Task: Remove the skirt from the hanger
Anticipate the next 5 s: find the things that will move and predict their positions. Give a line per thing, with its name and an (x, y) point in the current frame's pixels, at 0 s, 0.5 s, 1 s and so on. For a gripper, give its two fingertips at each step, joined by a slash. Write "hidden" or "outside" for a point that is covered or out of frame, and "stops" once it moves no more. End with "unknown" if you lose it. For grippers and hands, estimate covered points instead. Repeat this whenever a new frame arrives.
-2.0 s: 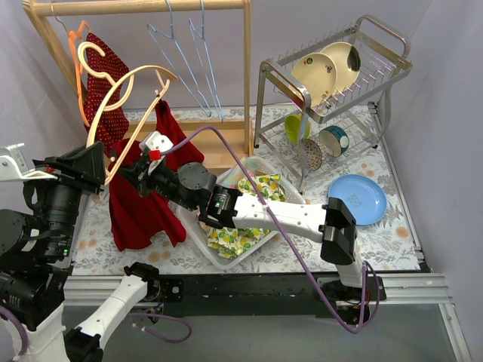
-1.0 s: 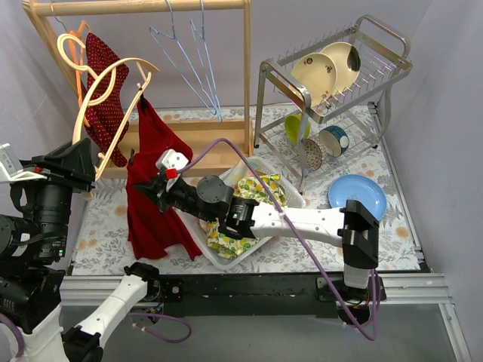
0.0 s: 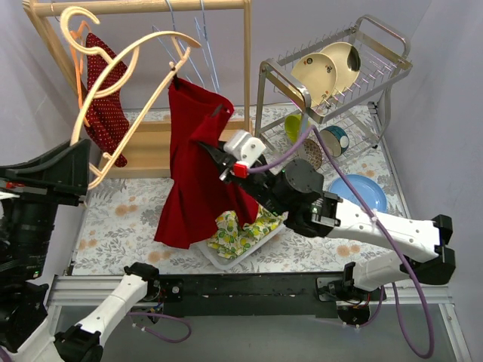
plain red skirt: (204, 170) (219, 197) (219, 201) (220, 207) (220, 206) (220, 204) stops
cream plastic hanger: (121, 89) (172, 131) (177, 136) (180, 141) (180, 140) (178, 139) (180, 139) (180, 140) (182, 141) (183, 145) (188, 146)
robot's left gripper: (81, 135)/(87, 135) (130, 160)/(135, 161) (130, 165)/(136, 166) (132, 172)/(137, 174) (132, 173)/(136, 175) (132, 174)/(137, 176) (136, 173)/(140, 175) (135, 173)/(139, 175) (135, 175)/(139, 177) (136, 177)/(141, 178) (139, 178)/(143, 180)
robot's right gripper: (200, 138)/(200, 138) (218, 193)/(235, 175) (230, 170)/(253, 148) (225, 166)/(242, 140) (228, 148)/(228, 148) (230, 140)/(230, 140) stops

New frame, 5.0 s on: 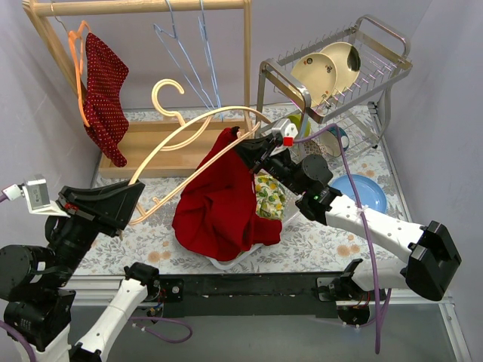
plain red skirt: (221, 202) (224, 208) (225, 210) (226, 211) (226, 211) (226, 211) (226, 211) (249, 195) (253, 193) (237, 194) (234, 192)
cream plastic hanger: (188, 146) (151, 112) (137, 92) (130, 72) (135, 51) (146, 48) (154, 57) (153, 60) stops
robot's left gripper: (138, 178)/(142, 180) (108, 160)/(113, 163) (65, 125)/(75, 124) (122, 102)/(130, 101) (129, 78)/(137, 77) (141, 73)/(149, 73) (137, 92)/(173, 95) (168, 139)/(196, 165) (207, 163)/(218, 196) (213, 181)/(220, 212) (207, 180)/(217, 213)
robot's right gripper: (231, 139)/(231, 139) (239, 162)/(239, 162) (251, 170)/(251, 170) (254, 175)/(254, 175) (254, 181)/(254, 181) (256, 186)/(256, 186) (258, 175)/(258, 175) (262, 127)/(262, 127) (246, 128)/(246, 128) (205, 134)/(205, 134) (206, 132)/(206, 132)

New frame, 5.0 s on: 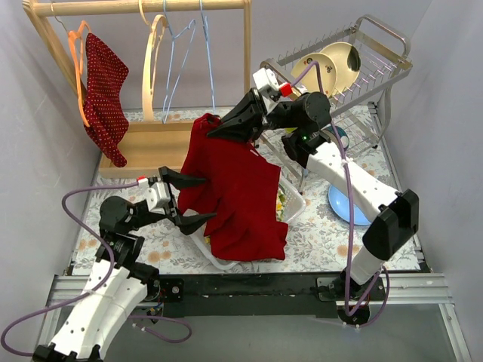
plain red skirt: (234, 192) (232, 191) (228, 187) (232, 201) (237, 218) (238, 219) (239, 218) stops
robot's left gripper: (206, 180)/(216, 212) (178, 153)/(202, 183) (199, 173)/(200, 175) (209, 176)/(210, 177) (237, 187)/(239, 189) (222, 163)/(243, 180) (186, 147)/(216, 157) (167, 151)/(199, 157) (167, 152)/(199, 157) (165, 152)/(197, 157) (163, 152)/(195, 156)
robot's right gripper: (206, 131)/(206, 131) (204, 130)/(204, 130) (195, 120)/(195, 120) (223, 139)/(223, 139) (260, 182)/(260, 182) (267, 194)/(277, 189) (275, 205)/(290, 187) (282, 233)/(295, 218) (276, 244)/(288, 234) (274, 239)/(277, 236) (269, 222)/(269, 222)

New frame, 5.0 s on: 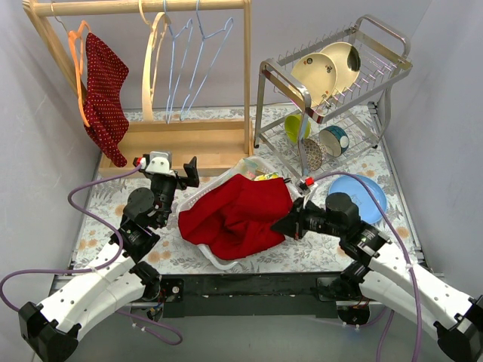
plain red skirt: (237, 216) (227, 208) (230, 213) (233, 216) stops
robot's left gripper: (163, 152)/(195, 156) (159, 153)/(192, 155) (157, 153)/(190, 155) (155, 154)/(188, 154) (152, 154)/(185, 154) (150, 154)/(184, 153) (150, 155)/(183, 153) (142, 154)/(175, 149) (124, 132)/(160, 123) (84, 115)/(116, 100) (52, 107)/(83, 90)
robot's right gripper: (271, 225)/(271, 225) (252, 197)/(252, 197) (262, 217)/(267, 215) (261, 190)/(266, 187) (260, 219)/(261, 218) (260, 203)/(264, 201) (221, 184)/(225, 182) (222, 208)/(224, 207) (244, 179)/(248, 178) (268, 207)/(271, 206) (252, 203)/(271, 190)

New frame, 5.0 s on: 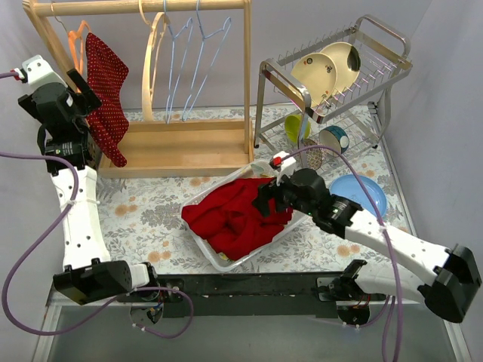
red polka-dot skirt: (105, 98) (106, 101) (109, 104) (115, 106) (118, 106) (116, 103) (115, 99) (115, 115) (126, 146) (140, 162) (136, 177)
orange plastic hanger: (77, 62) (77, 63) (83, 62) (95, 58) (100, 53) (97, 49) (90, 45) (90, 60) (96, 94) (112, 110) (105, 128)
robot's left gripper: (53, 106)/(83, 90) (81, 94)/(83, 92) (84, 86)/(87, 86) (92, 80)/(94, 80) (90, 71)/(92, 71) (85, 66)/(87, 66) (76, 66)/(79, 66) (76, 86)/(79, 85) (85, 124)/(87, 123) (101, 144)/(103, 144) (94, 154)/(96, 153)
robot's right gripper: (252, 202)/(271, 189) (252, 202)/(269, 186) (251, 203)/(267, 186) (250, 203)/(266, 187) (249, 203)/(265, 187) (248, 204)/(263, 187) (247, 204)/(262, 189) (244, 201)/(259, 187) (176, 212)/(191, 191) (120, 226)/(135, 204) (141, 199)/(141, 199)

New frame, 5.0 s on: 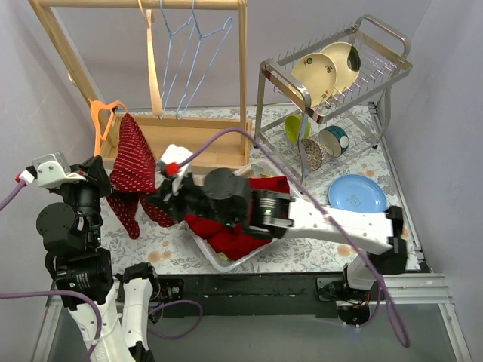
cream plastic hanger: (152, 56) (161, 55) stops
red polka-dot skirt: (136, 178) (188, 151) (294, 194) (276, 180) (222, 188) (241, 179) (255, 184) (261, 193) (265, 207) (255, 209) (245, 208)
orange plastic hanger: (104, 130) (110, 114) (98, 129) (129, 121) (128, 125) (112, 128) (112, 129) (116, 131) (119, 132) (122, 136) (120, 137)
robot's left gripper: (94, 155)/(96, 154) (90, 151)/(92, 150) (90, 155)/(92, 154) (112, 145)/(114, 145) (113, 149)/(115, 148) (103, 152)/(105, 151) (108, 150)/(110, 149) (109, 152)/(112, 151) (111, 153)/(113, 153) (116, 158)/(118, 157) (114, 158)/(116, 157)
robot's right gripper: (146, 196)/(146, 196) (245, 150)/(245, 150) (286, 118)/(286, 118) (273, 114)/(273, 114) (237, 154)/(237, 154) (257, 129)/(257, 129) (291, 158)/(291, 158) (282, 161)/(282, 161) (257, 157)/(257, 157) (232, 150)/(232, 150) (204, 153)/(204, 153)

